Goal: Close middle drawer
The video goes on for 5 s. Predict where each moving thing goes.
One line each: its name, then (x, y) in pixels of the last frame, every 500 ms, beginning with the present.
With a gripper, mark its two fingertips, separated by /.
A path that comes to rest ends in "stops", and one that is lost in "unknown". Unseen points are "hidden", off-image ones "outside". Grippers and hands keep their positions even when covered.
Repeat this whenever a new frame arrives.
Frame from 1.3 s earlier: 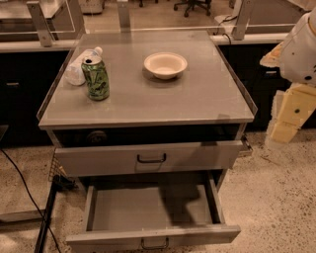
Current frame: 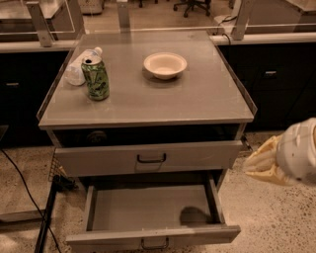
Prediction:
robot gripper: (244, 164)/(245, 172) (235, 181)/(235, 190) (231, 188)/(231, 197) (227, 209)/(227, 216) (223, 231)/(222, 237) (219, 239)/(219, 245) (216, 248)/(216, 251) (213, 249)/(214, 251) (206, 248)/(206, 251) (199, 244)/(198, 249) (195, 240)/(194, 245)

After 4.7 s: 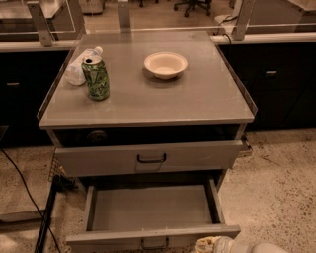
grey drawer with black handle: (153, 214) (153, 212) (153, 205) (152, 191) (152, 184) (152, 183) (152, 183) (152, 179) (152, 176) stops
robot gripper: (196, 243)/(195, 248) (194, 237)/(193, 242) (193, 229)/(192, 233) (191, 215)/(189, 220) (189, 209)/(188, 214) (189, 207)/(187, 211) (187, 201)/(186, 205) (186, 195)/(185, 199) (185, 191)/(184, 195) (186, 193)/(185, 197) (189, 198)/(188, 203)

